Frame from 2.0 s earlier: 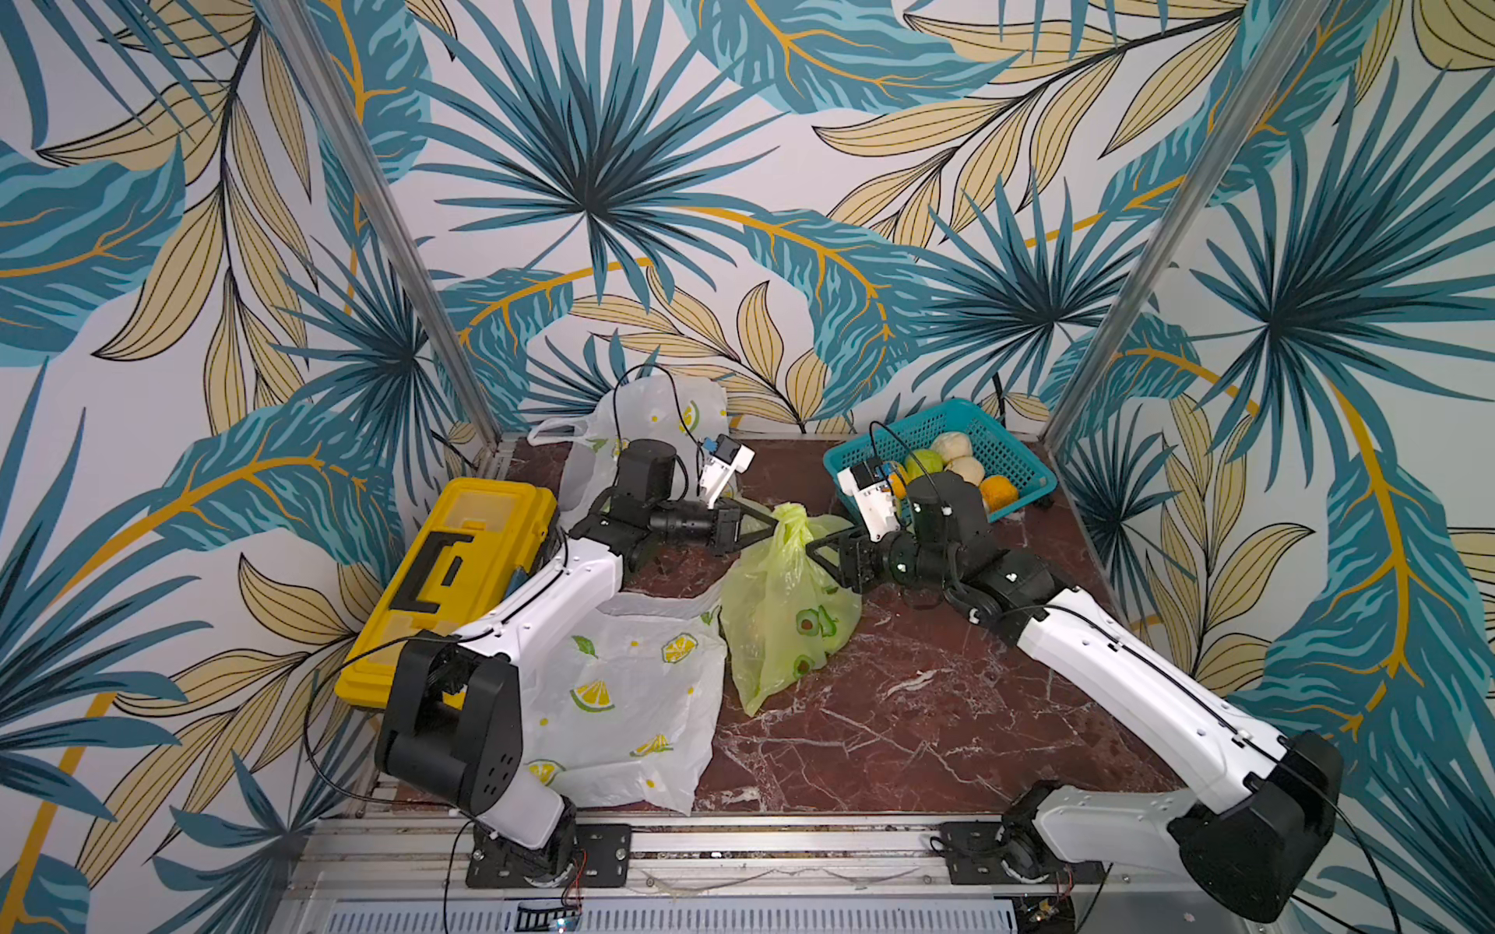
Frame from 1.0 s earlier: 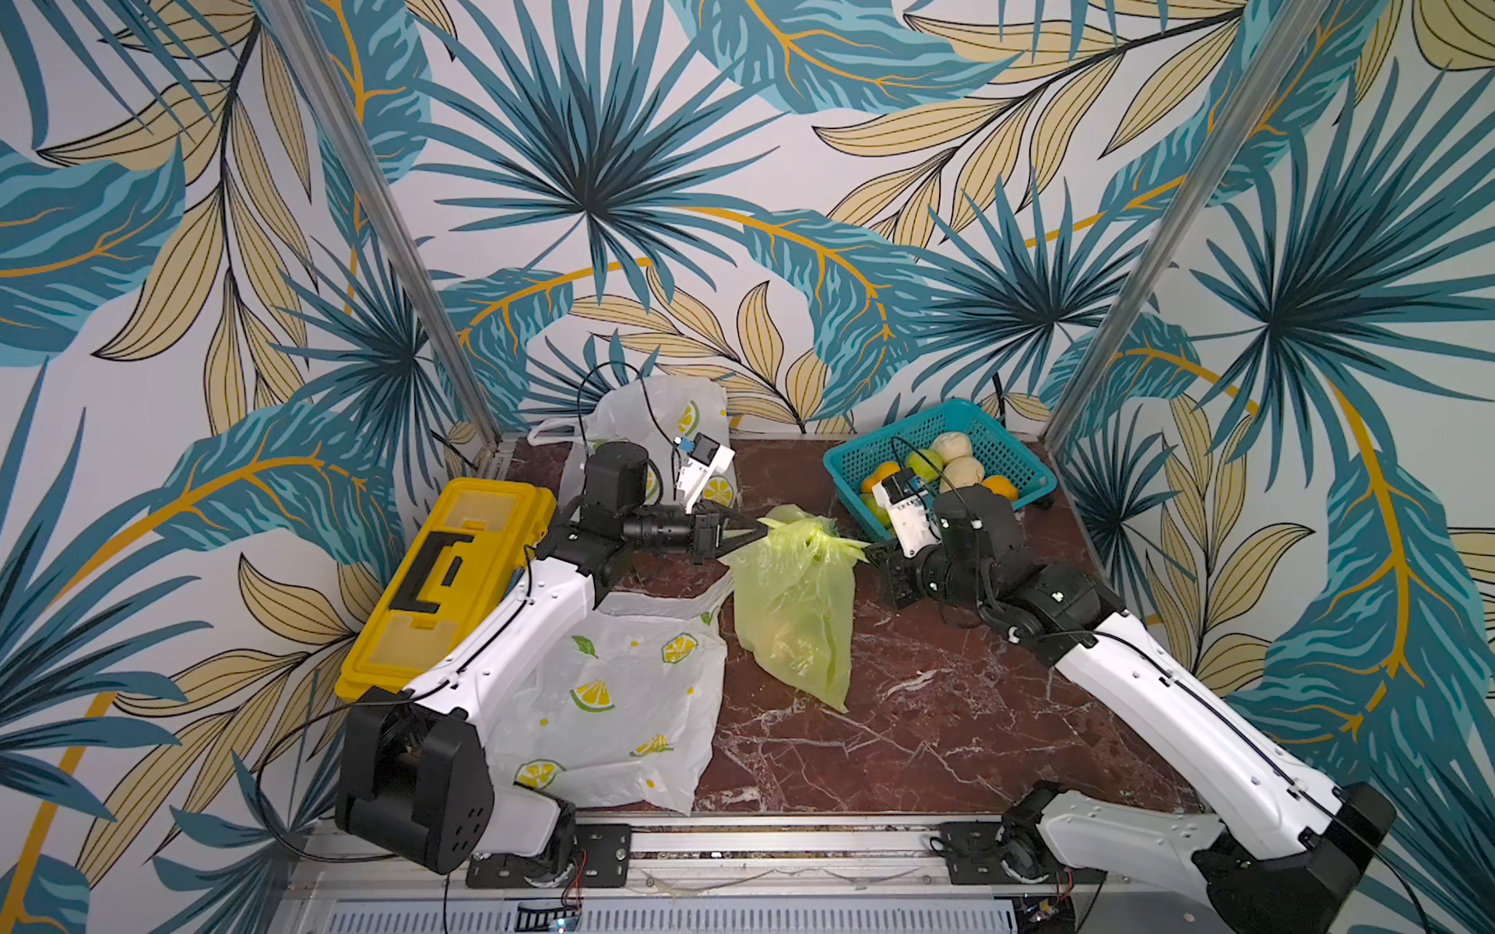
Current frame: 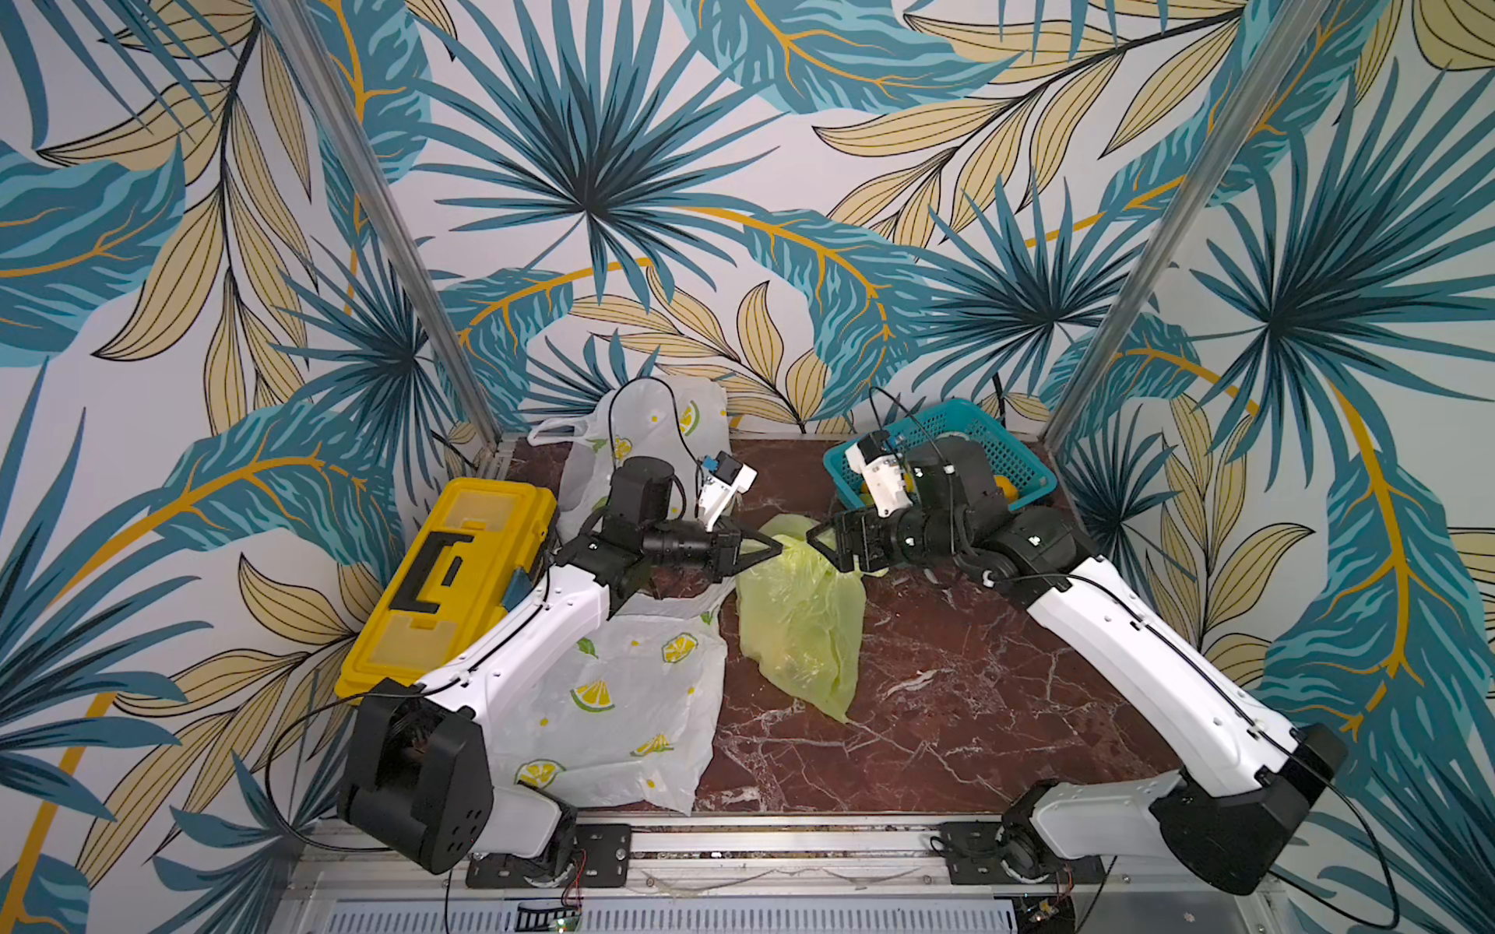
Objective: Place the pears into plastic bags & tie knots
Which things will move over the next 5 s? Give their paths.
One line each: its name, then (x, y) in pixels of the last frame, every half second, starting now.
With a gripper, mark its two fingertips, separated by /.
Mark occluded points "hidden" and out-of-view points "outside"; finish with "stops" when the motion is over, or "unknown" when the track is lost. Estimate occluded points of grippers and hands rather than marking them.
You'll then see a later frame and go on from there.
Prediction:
robot's left gripper: (780, 547)/(781, 548) (775, 533)/(781, 538) (764, 541)/(779, 552) (771, 554)/(783, 561) (774, 550)/(782, 556) (778, 556)/(779, 556) (776, 554)/(776, 554) (776, 554)/(776, 554) (771, 549)/(772, 550) (739, 567)/(740, 567) (730, 586)/(731, 587)
robot's right gripper: (809, 537)/(850, 526) (810, 567)/(828, 562) (805, 568)/(822, 562) (804, 571)/(820, 566) (804, 572)/(821, 567) (801, 572)/(822, 566) (870, 583)/(889, 581) (848, 588)/(868, 587) (855, 582)/(855, 582) (904, 588)/(905, 588) (905, 608)/(905, 608)

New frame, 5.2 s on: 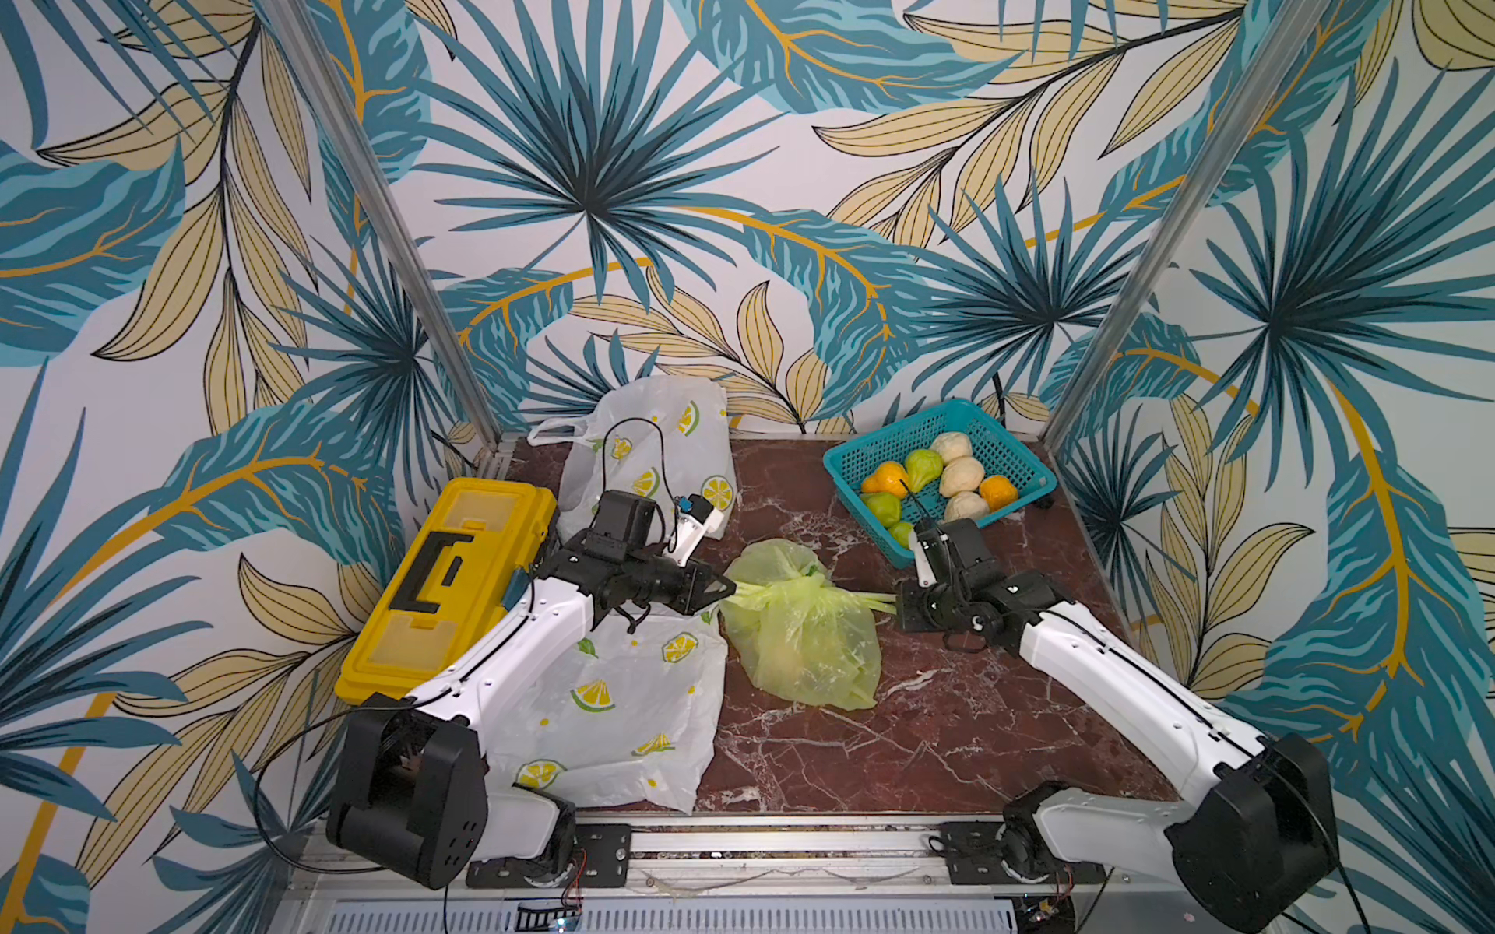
yellow-green plastic bag: (801, 626) (801, 626) (803, 631) (895, 631) (968, 635) stops
white lemon-print plastic bag: (612, 698) (612, 698) (612, 698) (612, 698) (612, 698) (612, 698) (613, 698) (636, 683) (692, 644) (747, 605) (747, 600)
robot's left gripper: (730, 587)/(731, 587) (725, 586)/(738, 590) (657, 547)/(707, 554) (633, 541)/(670, 538) (628, 558)/(666, 554) (620, 563)/(660, 558) (619, 564)/(659, 559) (609, 531)/(651, 528) (645, 516)/(693, 513) (666, 495)/(710, 494) (667, 495)/(690, 496)
robot's right gripper: (907, 606)/(908, 606) (860, 578)/(911, 566) (811, 611)/(829, 604) (934, 602)/(934, 602) (985, 564)/(1027, 573) (731, 605)/(773, 607) (685, 633)/(702, 640) (734, 592)/(735, 592) (774, 553)/(775, 553) (794, 553)/(795, 553) (792, 553)/(792, 553)

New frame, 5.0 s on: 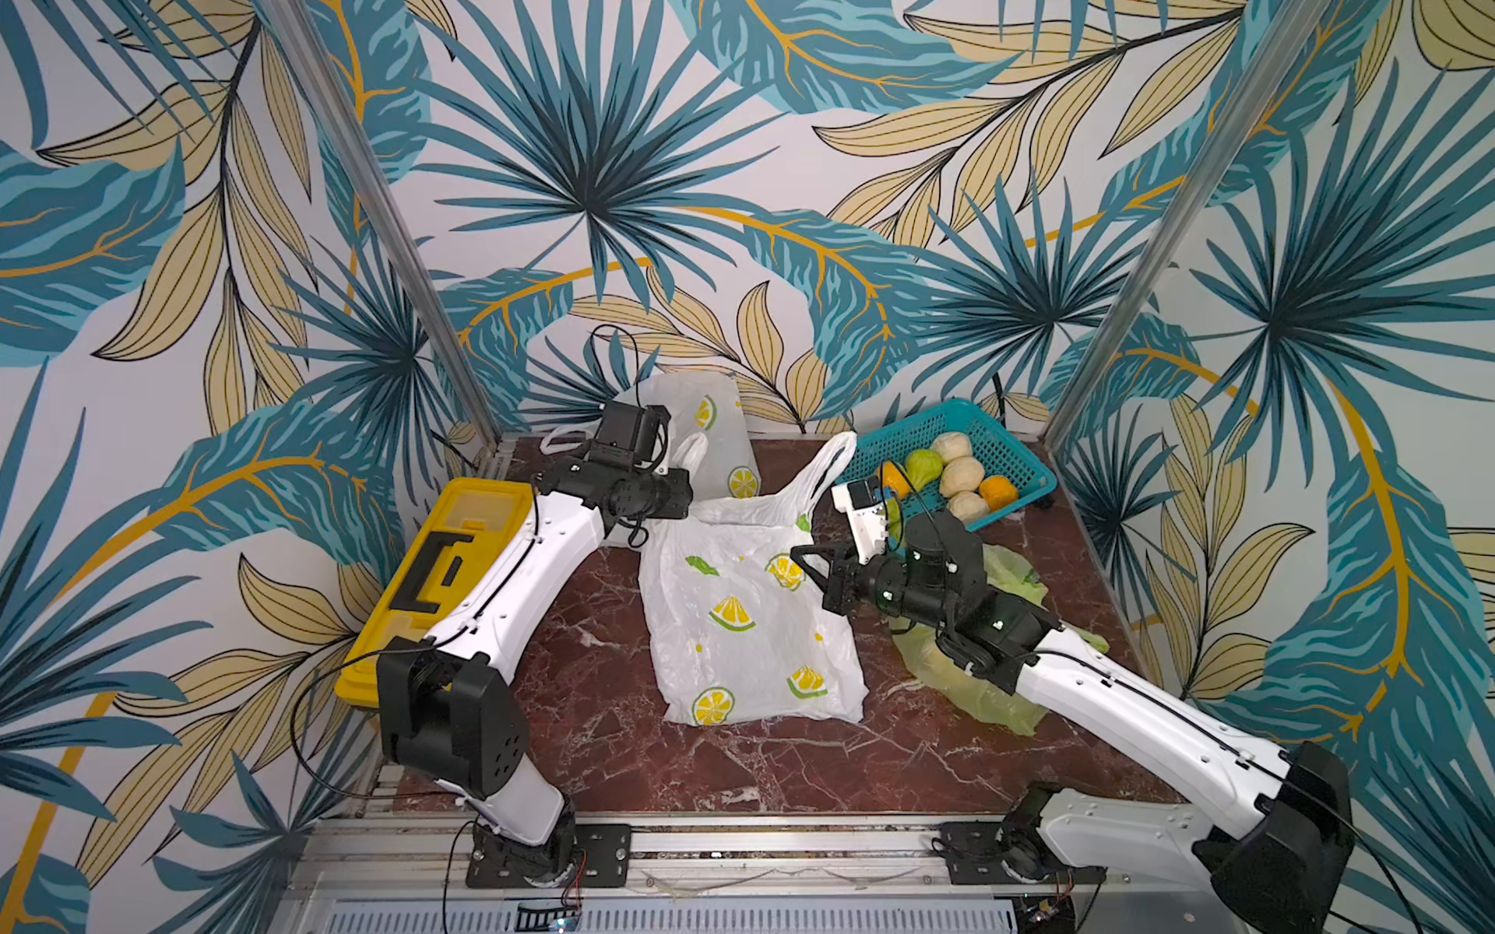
orange pear: (885, 481) (885, 481) (885, 479) (885, 475) (894, 460) (907, 442) (898, 441) (800, 526) (732, 688) stops
robot's left gripper: (667, 495)/(690, 496) (693, 485)/(694, 485) (714, 479)/(715, 479) (715, 482)/(716, 482) (716, 501)/(717, 502) (713, 499)/(714, 499) (717, 498)/(718, 498) (755, 489)/(756, 490) (753, 493)/(754, 493) (720, 498)/(721, 498) (731, 503)/(731, 503)
robot's right gripper: (792, 553)/(792, 553) (856, 521)/(883, 526) (895, 484)/(935, 501) (875, 476)/(914, 487) (894, 476)/(912, 481) (894, 485)/(911, 492) (931, 441)/(948, 447) (821, 523)/(829, 524) (814, 522)/(833, 530) (900, 472)/(932, 491) (863, 490)/(895, 509)

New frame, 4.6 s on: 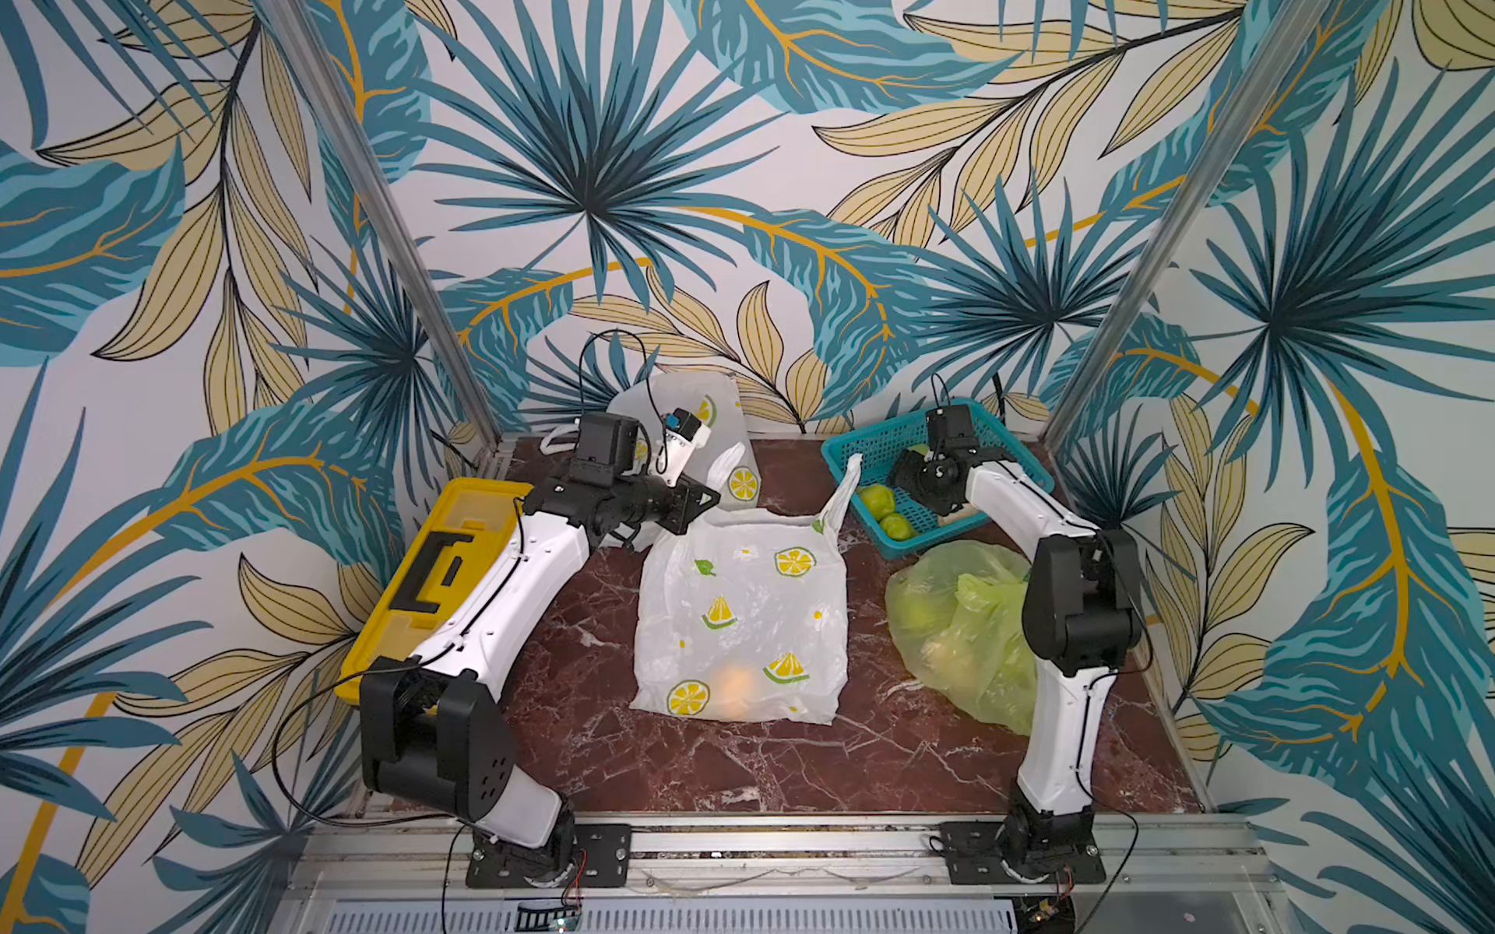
white lemon-print plastic bag: (743, 609) (744, 611) (748, 613) (767, 609) (773, 615) (772, 628) (780, 634) (776, 631) (771, 629) (764, 628) (758, 626)
green pear: (878, 502) (878, 504) (892, 472) (840, 479) (795, 525) (792, 553) hidden hidden hidden hidden hidden
robot's left gripper: (718, 498)/(720, 498) (731, 503)/(732, 503) (736, 505)/(737, 505) (751, 487)/(751, 487) (768, 481)/(768, 482) (793, 492)/(793, 493) (796, 499)/(796, 500) (791, 494)/(792, 494) (763, 479)/(764, 479) (759, 496)/(760, 496) (757, 498)/(758, 499)
robot's right gripper: (890, 478)/(923, 497) (862, 493)/(893, 511) (894, 455)/(915, 468) (823, 481)/(848, 488) (770, 547)/(791, 556) (756, 554)/(774, 567) (766, 551)/(785, 565) (774, 554)/(803, 569) (864, 480)/(902, 495) (899, 465)/(941, 476) (888, 496)/(903, 500)

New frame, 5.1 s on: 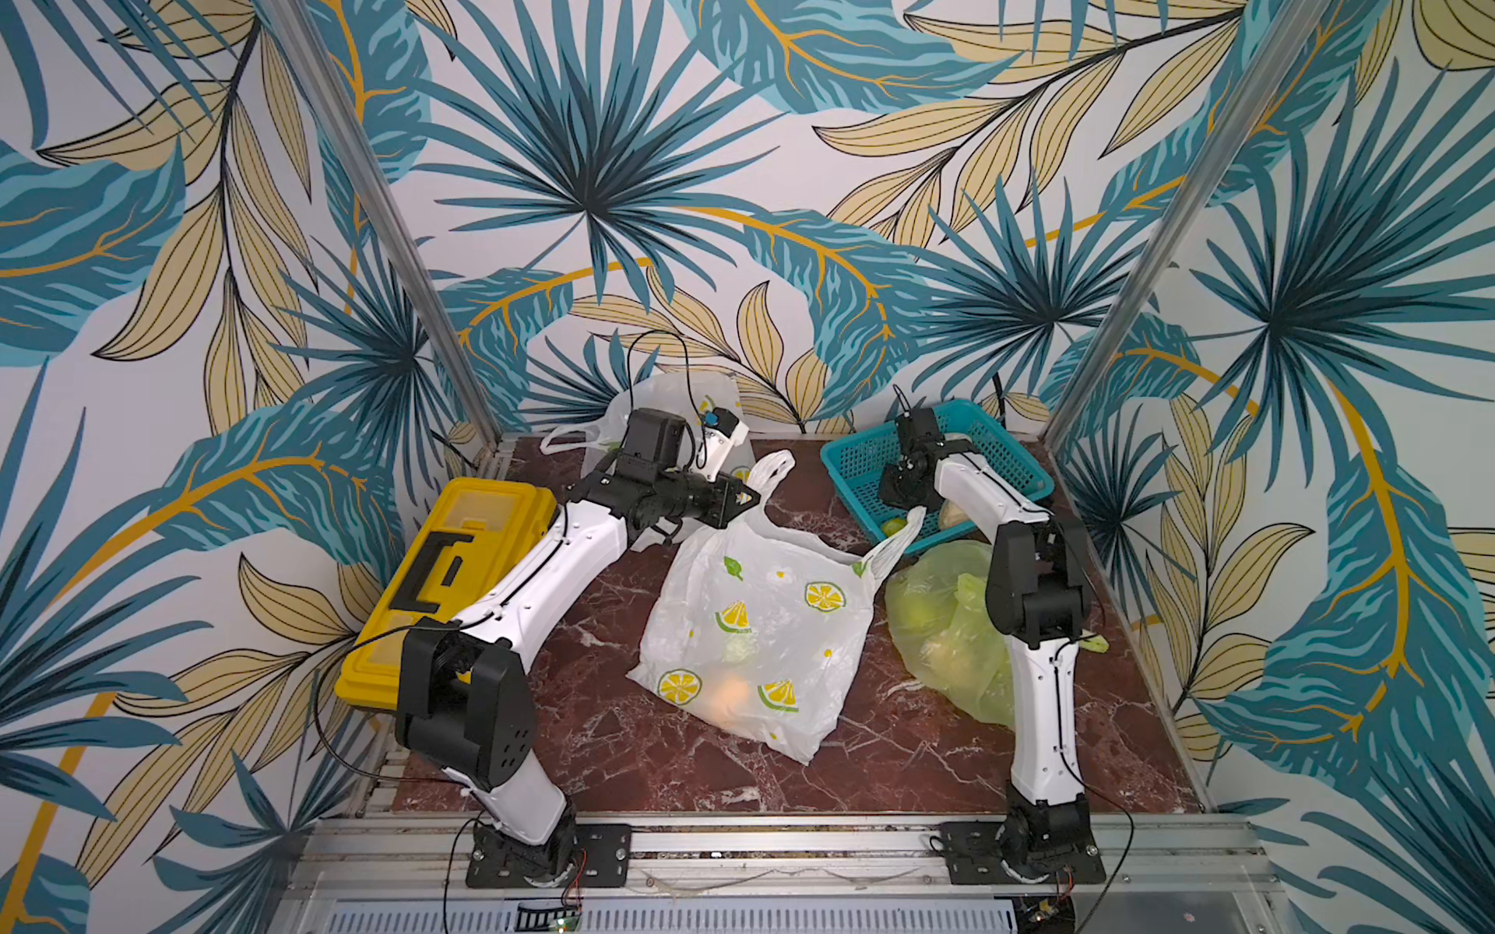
green pear: hidden (913, 472) (913, 472) (914, 471) (915, 470) (882, 493) (825, 532) (781, 563) (783, 563) (785, 563) hidden
robot's left gripper: (756, 497)/(757, 498) (756, 496)/(757, 496) (757, 496)/(758, 496) (755, 496)/(756, 497) (756, 497)/(757, 497) (756, 496)/(757, 496) (771, 485)/(772, 485) (782, 491)/(783, 491) (785, 503)/(786, 503) (787, 504)/(787, 505) (770, 486)/(771, 487)
robot's right gripper: (890, 498)/(903, 501) (903, 457)/(944, 465) (901, 464)/(935, 472) (896, 471)/(923, 483) (891, 459)/(919, 473) (895, 460)/(923, 475) (811, 507)/(841, 512) (754, 556)/(779, 567) (754, 551)/(776, 566) (766, 552)/(793, 564) (784, 545)/(819, 555)

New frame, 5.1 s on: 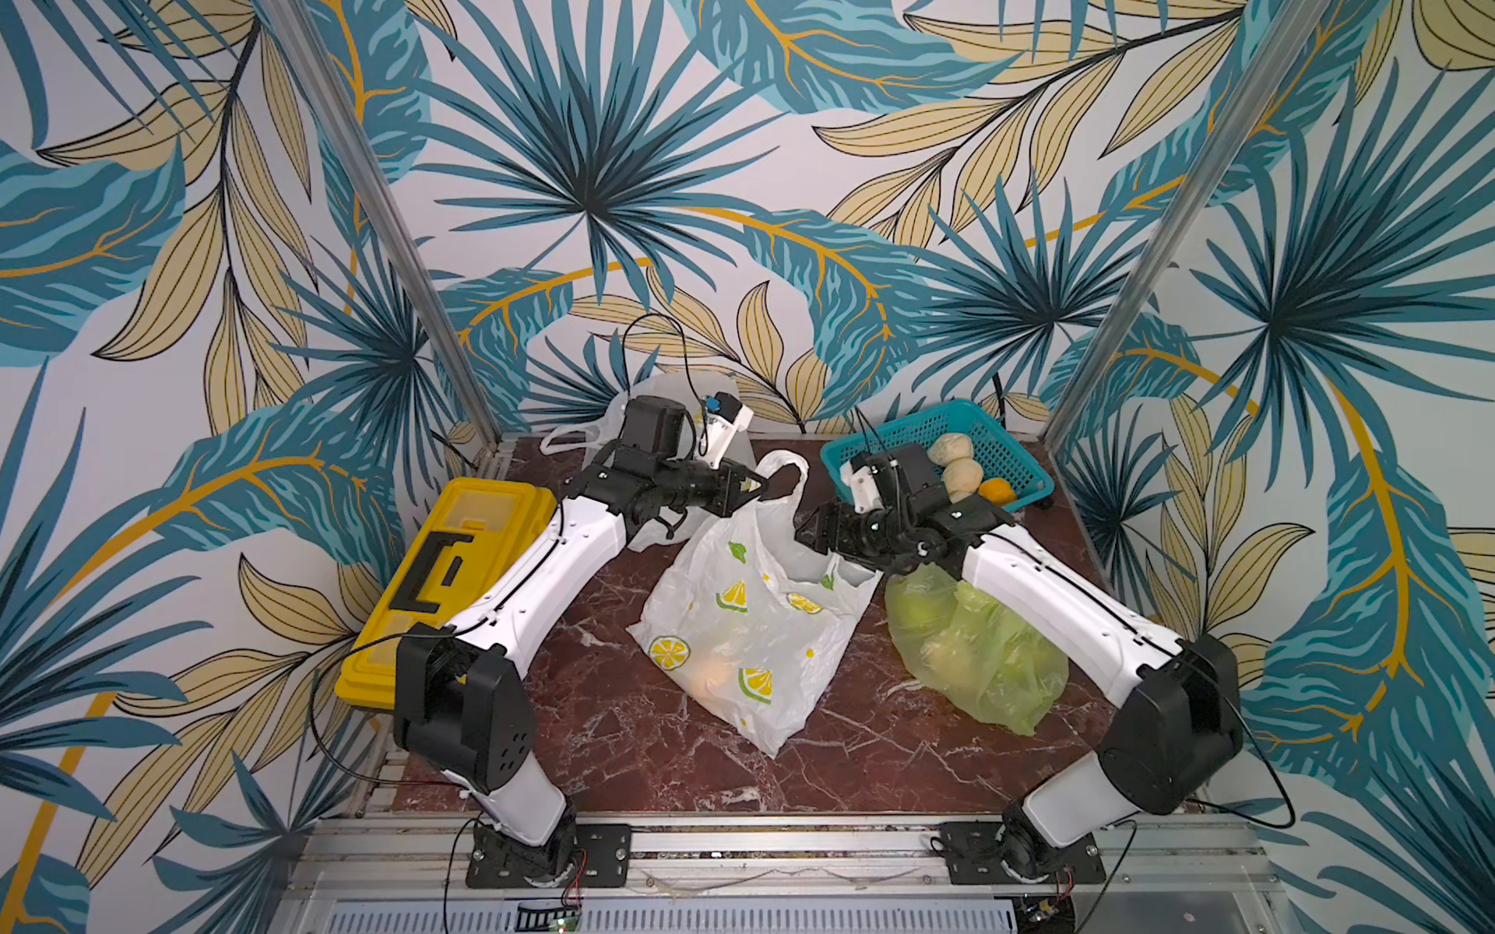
white lemon-print plastic bag: (755, 616) (752, 616) (750, 616) (750, 616) (750, 616) (747, 617) (741, 619) (740, 616) (740, 616) (760, 586) (779, 575)
orange pear: (710, 677) (710, 677) (710, 677) (710, 677) (710, 677) (712, 678) (715, 679) (717, 679) (717, 679) (761, 669) (777, 657)
cream pear: (951, 448) (951, 448) (951, 449) (950, 455) (935, 468) (848, 506) (769, 553) hidden hidden hidden hidden
robot's left gripper: (767, 484)/(768, 485) (769, 496)/(770, 496) (768, 503)/(770, 503) (766, 500)/(767, 501) (764, 500)/(764, 501) (761, 499)/(762, 499) (764, 496)/(765, 497) (756, 498)/(757, 498) (753, 503)/(754, 503) (721, 484)/(722, 485) (765, 513)/(766, 513)
robot's right gripper: (798, 535)/(833, 546) (943, 460)/(987, 478) (950, 461)/(989, 474) (949, 476)/(971, 486) (935, 444)/(960, 457) (824, 512)/(850, 525) (749, 528)/(788, 546) (806, 512)/(838, 522) (798, 526)/(805, 527) (809, 459)/(809, 459) (859, 493)/(884, 495)

